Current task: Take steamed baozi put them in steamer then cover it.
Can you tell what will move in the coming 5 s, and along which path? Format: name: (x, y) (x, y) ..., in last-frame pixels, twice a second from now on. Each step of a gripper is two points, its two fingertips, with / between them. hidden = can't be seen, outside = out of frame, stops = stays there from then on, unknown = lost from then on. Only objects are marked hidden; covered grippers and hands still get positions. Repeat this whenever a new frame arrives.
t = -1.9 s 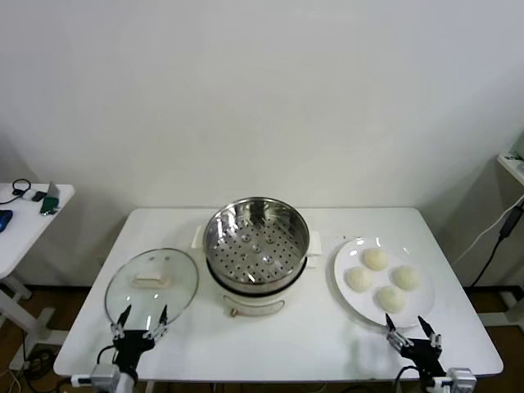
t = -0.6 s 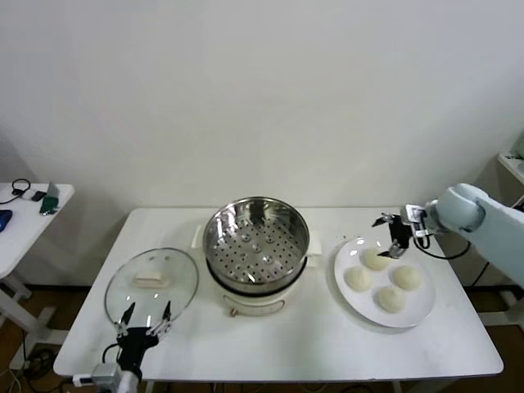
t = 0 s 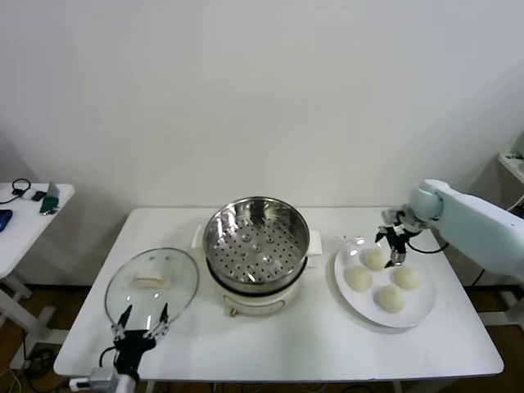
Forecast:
white baozi: (374, 259) (373, 258) (370, 253) (360, 231) (311, 193) (270, 218) (260, 229) (256, 227) stops
robot's right gripper: (380, 244)/(388, 269) (374, 244)/(380, 268) (373, 245)/(378, 263) (352, 204)/(361, 222) (282, 190)/(302, 202) (260, 219)/(282, 224) (250, 222)/(270, 226) (247, 224)/(271, 228) (262, 197)/(291, 210) (354, 196)/(371, 223) (374, 245)/(383, 275)

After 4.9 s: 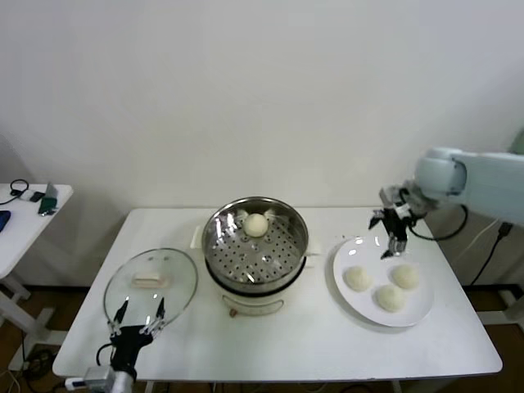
white baozi: (359, 278) (359, 278) (357, 278) (356, 278) (359, 256) (325, 222) (273, 212) (244, 233) (235, 243) stops
robot's right gripper: (375, 239)/(384, 269) (368, 257)/(375, 285) (362, 261)/(368, 287) (360, 268)/(364, 288) (364, 246)/(368, 264) (327, 190)/(331, 210) (263, 208)/(268, 228) (242, 226)/(249, 244) (234, 232)/(241, 252) (244, 214)/(254, 241) (332, 209)/(345, 237)

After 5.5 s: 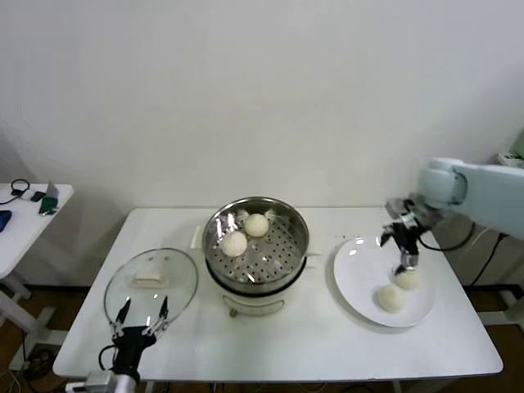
white baozi: (391, 299) (391, 299) (390, 298) (379, 277) (361, 242) (338, 219) (299, 244) (259, 269) stops
robot's right gripper: (389, 252)/(402, 281) (393, 275)/(406, 304) (389, 283)/(401, 310) (392, 284)/(402, 307) (381, 249)/(394, 271) (313, 205)/(336, 223) (267, 243)/(294, 251) (249, 262)/(275, 268) (241, 261)/(272, 269) (287, 225)/(315, 245) (379, 229)/(396, 258)

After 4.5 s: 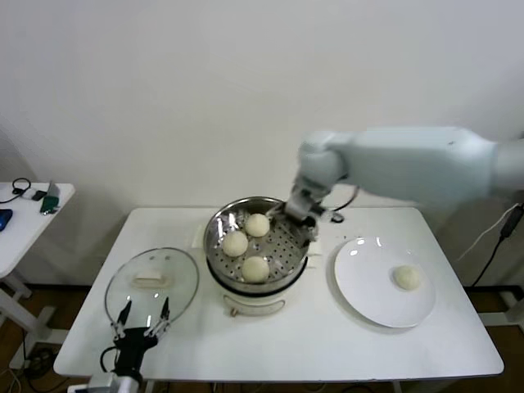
white baozi: (406, 278) (406, 278) (406, 278) (406, 277) (406, 275) (391, 248) (346, 217) (302, 219) (293, 230) (283, 242) (282, 244)
robot's left gripper: (130, 301)/(166, 298) (131, 300)/(167, 296) (125, 306)/(161, 302) (124, 310)/(161, 306) (125, 309)/(162, 305) (126, 305)/(162, 301) (126, 300)/(162, 297) (122, 300)/(158, 296) (121, 302)/(157, 298) (120, 302)/(157, 297) (122, 298)/(159, 293)
robot's right gripper: (287, 225)/(315, 245) (379, 229)/(396, 258) (406, 249)/(420, 276) (407, 260)/(419, 286) (406, 265)/(416, 287) (395, 238)/(404, 259) (339, 198)/(347, 222) (294, 214)/(302, 238) (283, 230)/(291, 252) (279, 228)/(289, 255) (260, 192)/(259, 221)

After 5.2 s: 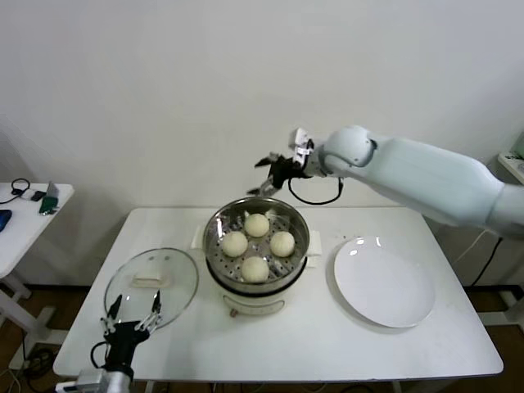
glass lid with white handle: (151, 290) (151, 290) (151, 290) (151, 290) (151, 290) (151, 290) (151, 290) (151, 290) (151, 290) (149, 291) (141, 283)
robot's left gripper: (121, 295)/(157, 291) (123, 291)/(160, 289) (123, 282)/(160, 285) (118, 272)/(156, 277) (109, 258)/(145, 270) (125, 268)/(141, 285) (134, 272)/(142, 290) (137, 261)/(144, 279) (140, 262)/(144, 276) (144, 270)/(145, 273) (140, 264)/(141, 265)
robot's right gripper: (258, 163)/(249, 190) (332, 132)/(307, 149) (408, 187)/(377, 194) (424, 261)/(391, 261) (429, 291)/(394, 287) (428, 304)/(393, 299) (424, 309)/(389, 304) (424, 312)/(389, 307) (423, 312)/(387, 306) (423, 314)/(388, 308) (426, 316)/(390, 310)

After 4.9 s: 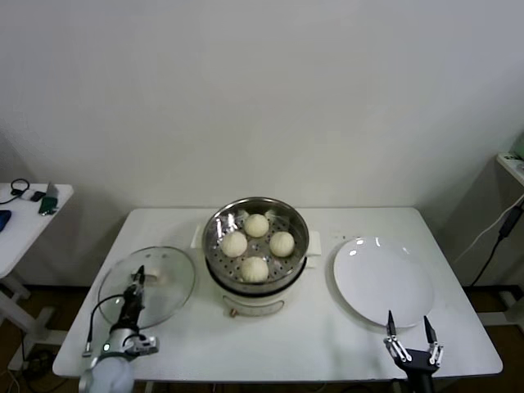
glass lid with white handle: (147, 287) (121, 265) (133, 234) (184, 235) (235, 235) (263, 240) (255, 241) stops
robot's left gripper: (142, 267)/(143, 268) (114, 245)/(115, 247) (114, 209)/(116, 211) (176, 207)/(177, 209) (227, 207)/(227, 209) (255, 210)/(255, 212) (250, 212)/(251, 214) (249, 213)/(250, 217) (246, 204)/(249, 220) (219, 210)/(234, 232) (177, 211)/(210, 226)
robot's right gripper: (425, 316)/(390, 310) (427, 317)/(391, 311) (424, 313)/(388, 307) (424, 312)/(389, 307) (428, 313)/(393, 307) (432, 315)/(396, 309) (435, 316)/(399, 310) (435, 316)/(399, 309) (435, 316)/(399, 309) (439, 316)/(404, 308) (439, 314)/(403, 305)

